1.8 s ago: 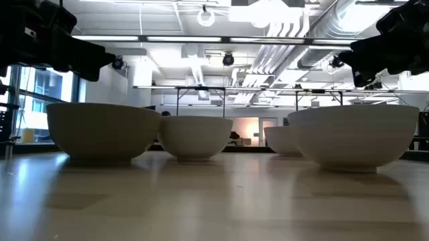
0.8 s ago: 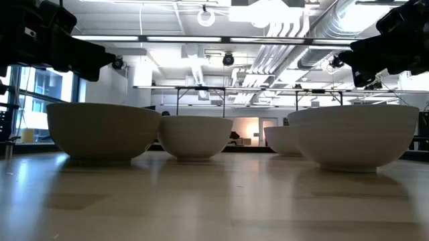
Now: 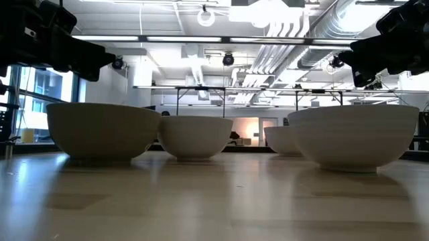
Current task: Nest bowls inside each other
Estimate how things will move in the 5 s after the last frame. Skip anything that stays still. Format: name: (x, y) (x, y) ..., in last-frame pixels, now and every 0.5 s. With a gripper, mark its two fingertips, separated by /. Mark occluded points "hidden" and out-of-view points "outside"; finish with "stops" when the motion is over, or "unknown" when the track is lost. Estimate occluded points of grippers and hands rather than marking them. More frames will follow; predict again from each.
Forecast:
robot's left gripper: (115, 59)/(106, 53) (123, 63)/(119, 66) (121, 56)/(115, 46) (121, 43)/(115, 30) (123, 53)/(118, 41) (122, 55)/(117, 43) (116, 29)/(107, 14) outside (135, 28)/(128, 15) (147, 37)/(146, 27) (116, 66)/(119, 62)
robot's right gripper: (349, 50)/(338, 58) (349, 50)/(338, 58) (349, 50)/(338, 58) (349, 50)/(338, 58) (343, 54)/(335, 61) (338, 54)/(332, 64) (341, 19)/(334, 33) (348, 7)/(338, 21) (346, 6)/(338, 18) outside/(332, 7) outside/(306, 1)

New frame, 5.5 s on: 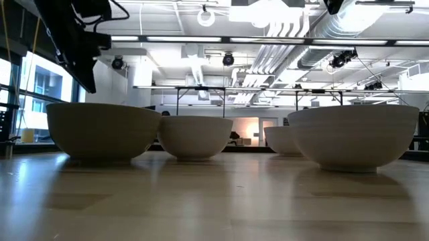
dark gray bowl: hidden hidden hidden hidden hidden (170, 65) (190, 84) (203, 97) (200, 105) (199, 114) (200, 122)
robot's left gripper: (91, 92)/(94, 93) (85, 113)/(90, 112) (88, 127)/(93, 127) (95, 134)/(95, 134) (115, 112)/(115, 112) (140, 74)/(140, 74) (171, 101)/(171, 101) (188, 107)/(188, 107) (180, 109)/(180, 109) (176, 119)/(176, 119) (182, 120)/(182, 120)
robot's right gripper: outside outside outside outside outside outside outside/(302, 3) outside stops

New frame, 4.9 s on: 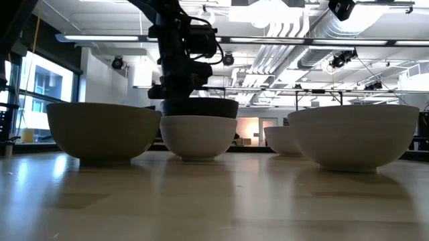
dark gray bowl: (199, 121) (204, 124) (209, 127) (211, 128) stops
white bowl: (198, 137) (203, 137) (208, 137) (211, 137) stops
beige bowl: (104, 133) (104, 133) (104, 133) (104, 133) (104, 133) (104, 133) (104, 133) (104, 133) (108, 133) (115, 133) (103, 132)
robot's left gripper: (182, 120)/(182, 120) (185, 130)/(185, 130) (192, 122)/(196, 120) (194, 120)/(197, 119) (187, 103)/(190, 101) (146, 84)/(146, 82) (121, 106)/(112, 102) (129, 121)/(123, 118) (133, 120)/(132, 120) (134, 123)/(132, 121) (113, 138)/(113, 138)

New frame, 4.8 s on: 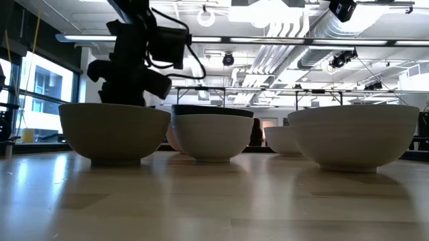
beige bowl: (115, 133) (107, 116) (145, 78) (188, 68) (207, 93) (212, 99) (212, 100) (212, 101) (212, 103) stops
robot's left gripper: (116, 138)/(114, 137) (113, 130)/(113, 130) (145, 85)/(145, 85) (184, 81)/(184, 81) (198, 101)/(198, 101) (200, 111)/(200, 111) (201, 119)/(201, 119) (197, 119)/(198, 119) (203, 103)/(205, 102) (201, 115)/(202, 114) (202, 116)/(206, 112)

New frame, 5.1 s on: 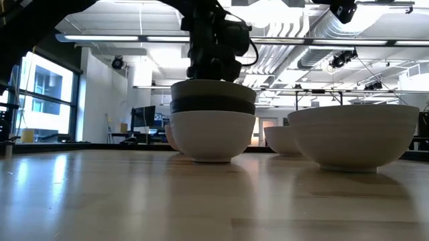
beige bowl: (213, 104) (214, 106) (214, 112) (214, 115) (215, 115) (216, 115) (216, 115) (217, 115) (218, 114) (219, 109) (219, 105)
robot's left gripper: (202, 116)/(206, 112) (202, 116)/(208, 110) (202, 101)/(209, 94) (201, 101)/(207, 96) (203, 100)/(204, 99) (204, 99)/(204, 99) (205, 99)/(205, 99) (205, 99)/(205, 99) (207, 101)/(208, 100) (205, 105)/(205, 105) (208, 108)/(208, 108)

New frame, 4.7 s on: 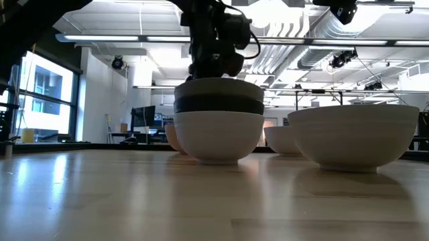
robot's left gripper: (207, 110)/(208, 110) (207, 108)/(207, 107) (207, 108)/(208, 106) (213, 100)/(216, 96) (196, 85)/(200, 84) (176, 92)/(181, 93) (169, 102)/(175, 101) (170, 124)/(176, 124) (179, 127)/(183, 127) (180, 127)/(183, 127) (180, 133)/(183, 132)
robot's right gripper: outside/(313, 3) outside/(313, 4) outside/(313, 4) outside/(313, 4) outside/(312, 6) (311, 0)/(310, 12) outside/(306, 10) outside/(306, 10) (305, 4)/(305, 14) (302, 8)/(302, 18) (294, 11)/(294, 22)

